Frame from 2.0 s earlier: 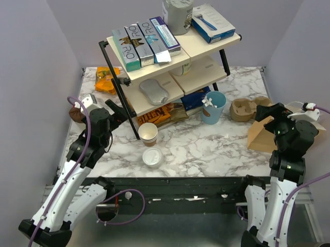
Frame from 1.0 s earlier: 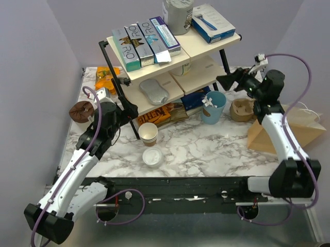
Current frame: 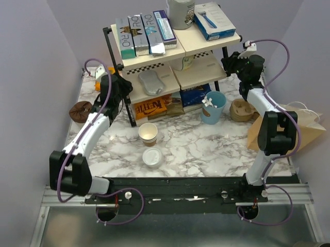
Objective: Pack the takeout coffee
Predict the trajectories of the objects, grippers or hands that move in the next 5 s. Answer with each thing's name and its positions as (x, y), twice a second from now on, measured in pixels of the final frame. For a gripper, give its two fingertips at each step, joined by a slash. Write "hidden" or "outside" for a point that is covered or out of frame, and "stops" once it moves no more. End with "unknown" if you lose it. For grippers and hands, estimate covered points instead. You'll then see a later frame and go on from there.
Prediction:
cream shelf rack with groceries: (173, 64) (179, 58) (185, 54) stops
brown paper coffee cup: (148, 133) (148, 133) (148, 133) (148, 133) (148, 133) (148, 133) (148, 133) (150, 130) (152, 124) (174, 120) (196, 139)
robot's left gripper: (124, 87)/(130, 83) (129, 64)/(136, 60) (127, 67)/(140, 59) (123, 73)/(137, 65) (129, 119)/(143, 113) (137, 127)/(148, 123) (139, 128)/(145, 126) (141, 127)/(141, 127) (142, 121)/(142, 121) (169, 114)/(169, 114) (189, 132)/(189, 132)
robot's right gripper: (223, 60)/(225, 60) (233, 64)/(236, 64) (230, 64)/(239, 67) (241, 67)/(256, 74) (221, 104)/(236, 105) (197, 124)/(211, 119) (198, 123)/(212, 119) (197, 124)/(211, 120) (194, 126)/(207, 121) (217, 117)/(230, 116) (213, 123)/(228, 123)

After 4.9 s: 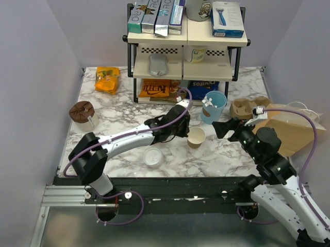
robot's left gripper: (188, 130)/(188, 130) (185, 129)/(199, 134) (173, 128)/(187, 135) (128, 158)/(144, 152) (137, 160)/(144, 155) (145, 157)/(147, 155) stops
robot's right gripper: (214, 122)/(228, 122) (214, 125)/(229, 125) (192, 136)/(205, 130) (155, 154)/(168, 146) (153, 151)/(162, 148) (154, 152)/(162, 149) (155, 153)/(163, 150) (156, 151)/(164, 148) (154, 153)/(163, 150) (154, 154)/(161, 151) (158, 155)/(163, 154)

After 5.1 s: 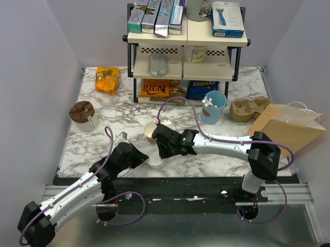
white plastic cup lid: (155, 157) (156, 158) (155, 156) (154, 153) (154, 151) (154, 149) (155, 145) (155, 144) (155, 145) (162, 143) (182, 136)
robot's left gripper: (147, 157)/(147, 157) (147, 157)/(147, 157) (144, 157)/(152, 152) (142, 154)/(153, 149) (149, 152)/(153, 150) (152, 149)/(153, 148) (155, 143)/(156, 142) (154, 145)/(154, 144) (154, 146)/(154, 145) (151, 143)/(160, 132) (157, 124)/(168, 119)
robot's right gripper: (160, 155)/(164, 154) (162, 156)/(164, 155) (164, 153)/(164, 153) (162, 147)/(162, 147) (161, 145)/(161, 145) (161, 147)/(169, 141) (166, 154)/(169, 136) (160, 155)/(162, 139) (155, 154)/(156, 147) (159, 147)/(160, 144) (186, 131)/(187, 130)

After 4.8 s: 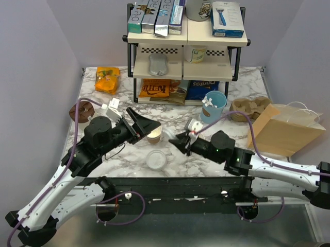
white plastic cup lid: (171, 137) (199, 135) (197, 137) (197, 138) (197, 139) (197, 140) (195, 141) (195, 141) (195, 141) (194, 140) (194, 138)
robot's left gripper: (151, 130)/(160, 123) (169, 130)/(182, 127) (179, 134)/(191, 133) (185, 138)/(198, 137) (183, 138)/(197, 137) (184, 139)/(197, 137) (185, 139)/(197, 138) (185, 141)/(196, 139) (186, 140)/(195, 139) (186, 139)/(192, 137) (184, 138)/(193, 136)
robot's right gripper: (169, 139)/(171, 136) (198, 134)/(200, 134) (199, 135)/(201, 136) (199, 135)/(203, 137) (201, 137)/(207, 139) (201, 138)/(206, 140) (199, 140)/(206, 142) (199, 140)/(205, 141) (198, 137)/(205, 138) stops

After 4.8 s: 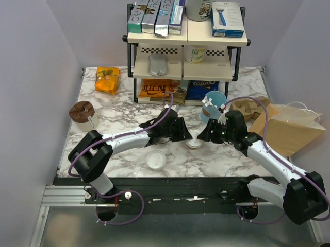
white plastic cup lid: (194, 138) (195, 137) (195, 136) (196, 134) (196, 134) (197, 133) (199, 134) (199, 134) (199, 131) (198, 130) (196, 132)
robot's left gripper: (186, 138)/(191, 137) (182, 137)/(193, 135) (184, 133)/(194, 131) (188, 131)/(195, 129) (187, 132)/(195, 131) (187, 134)/(196, 132) (188, 134)/(198, 133) (189, 134)/(198, 132) (189, 132)/(198, 131) (187, 129)/(197, 127) (186, 131)/(196, 129)
robot's right gripper: (198, 137)/(205, 138) (198, 134)/(205, 135) (198, 132)/(204, 134) (197, 131)/(203, 132) (197, 129)/(203, 130) (197, 128)/(203, 129) (201, 129)/(207, 130) (204, 129)/(207, 129) (204, 127)/(207, 127) (201, 124)/(203, 124) (199, 126)/(201, 127)

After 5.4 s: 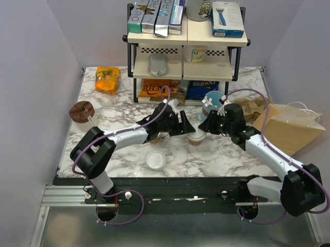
robot's left gripper: (185, 132)/(195, 130) (186, 132)/(196, 130) (186, 132)/(195, 130) (187, 133)/(194, 131) (189, 132)/(192, 131) (189, 132)/(192, 131) (188, 131)/(191, 130) (185, 135)/(197, 133) (186, 126)/(200, 125) (147, 136)/(162, 133) (134, 134)/(149, 128)
robot's right gripper: (199, 126)/(204, 127) (200, 127)/(206, 128) (200, 129)/(207, 130) (199, 129)/(206, 130) (198, 130)/(205, 131) (201, 129)/(204, 130) (200, 129)/(203, 130) (199, 129)/(206, 131) (202, 124)/(216, 124) (203, 131)/(217, 131) (204, 132)/(218, 131)

